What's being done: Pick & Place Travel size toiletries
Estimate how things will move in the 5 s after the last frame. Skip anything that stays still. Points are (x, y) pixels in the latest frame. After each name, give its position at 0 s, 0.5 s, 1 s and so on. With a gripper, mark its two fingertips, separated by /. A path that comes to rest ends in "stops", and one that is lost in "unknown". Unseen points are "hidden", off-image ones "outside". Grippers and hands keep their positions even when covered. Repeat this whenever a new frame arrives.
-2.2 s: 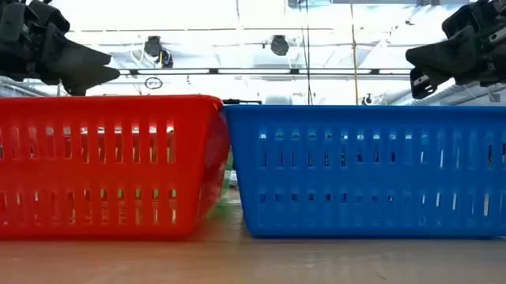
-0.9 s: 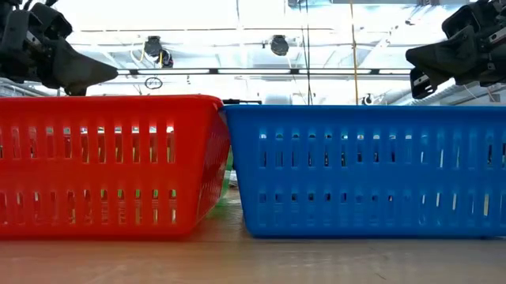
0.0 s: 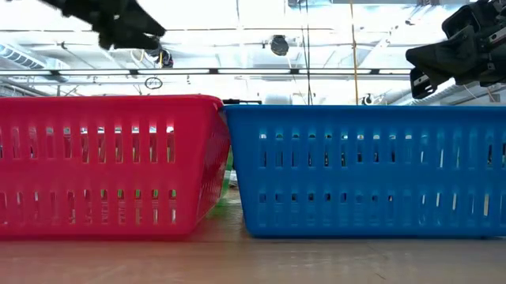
robot's left gripper: (164, 48)/(170, 36) (198, 92)/(209, 93) (190, 146)/(203, 151) (181, 156)/(194, 162) (173, 156)/(188, 163) (175, 159)/(187, 164) (180, 162)/(182, 163) (180, 162)/(182, 162) (186, 138)/(186, 138) (188, 103)/(188, 103) (178, 86)/(179, 86)

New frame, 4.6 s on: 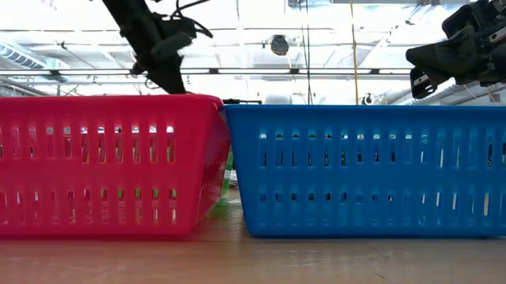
round black item in clear wrap: hidden (195, 88) (227, 64) (262, 54) (278, 115) hidden hidden hidden hidden hidden hidden
robot's left gripper: (185, 100)/(185, 99) (182, 78)/(182, 78) (209, 26)/(209, 26) (247, 34)/(247, 33) (266, 104)/(266, 103) (270, 105)/(269, 100) (277, 100)/(275, 88) (242, 72)/(244, 65) (212, 89)/(214, 78) (183, 122)/(187, 125) (174, 150)/(173, 154)

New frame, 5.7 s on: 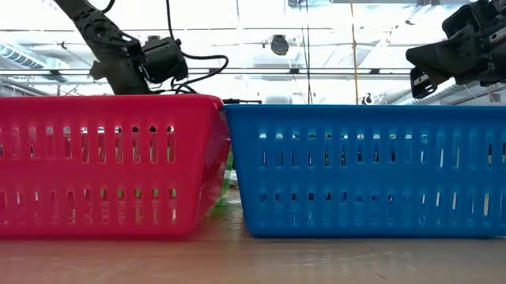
dark grey toiletry bottle: hidden hidden hidden hidden hidden (180, 93) (166, 77) (164, 71) hidden hidden hidden
robot's left gripper: (177, 170)/(175, 172) (179, 175)/(179, 177) (176, 195)/(177, 198) (173, 178)/(174, 179) (187, 138)/(188, 137) (186, 104)/(183, 100) (174, 93)/(167, 86) (173, 89)/(165, 79) (168, 126)/(159, 120) (170, 164)/(164, 164) (170, 168)/(164, 169)

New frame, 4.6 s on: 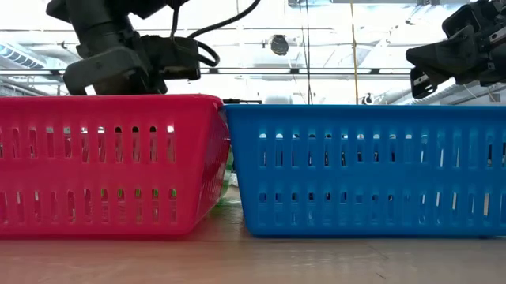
robot's left gripper: (171, 167)/(164, 168) (171, 168)/(164, 169) (170, 168)/(164, 169) (171, 168)/(164, 168) (173, 166)/(165, 168) (187, 140)/(179, 139) (175, 112)/(172, 113) (157, 118)/(158, 118) (151, 144)/(152, 144) (157, 151)/(167, 150) (148, 167)/(165, 168)

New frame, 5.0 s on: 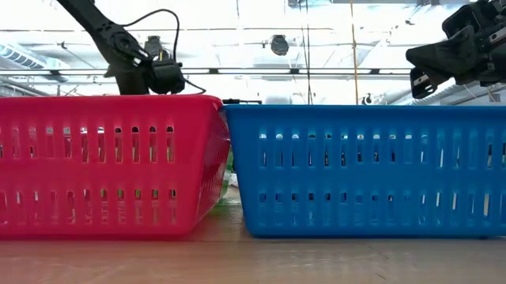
robot's left gripper: (149, 166)/(166, 166) (149, 182)/(165, 184) (148, 185)/(158, 185) (149, 185)/(155, 185) (163, 154)/(167, 153) (168, 116)/(169, 113) (134, 101)/(126, 93) (83, 41)/(62, 28) outside outside (115, 111)/(95, 101)

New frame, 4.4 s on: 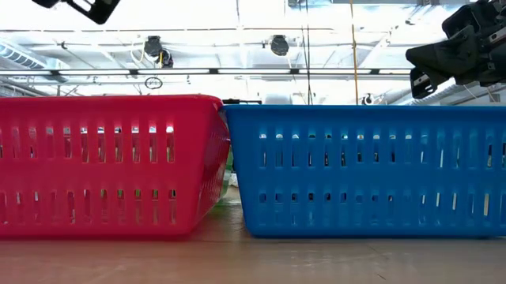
black toiletry tube: hidden hidden hidden (119, 106) (116, 114) (106, 154) (95, 194) (91, 210) stops
robot's left gripper: outside (115, 102)/(94, 90) (109, 127)/(92, 119) (108, 125)/(90, 117) (108, 125)/(90, 117) (101, 125)/(78, 114) (112, 128)/(75, 111) (138, 69)/(106, 51) (123, 64)/(106, 56) (135, 67)/(127, 61) (156, 87)/(157, 84)

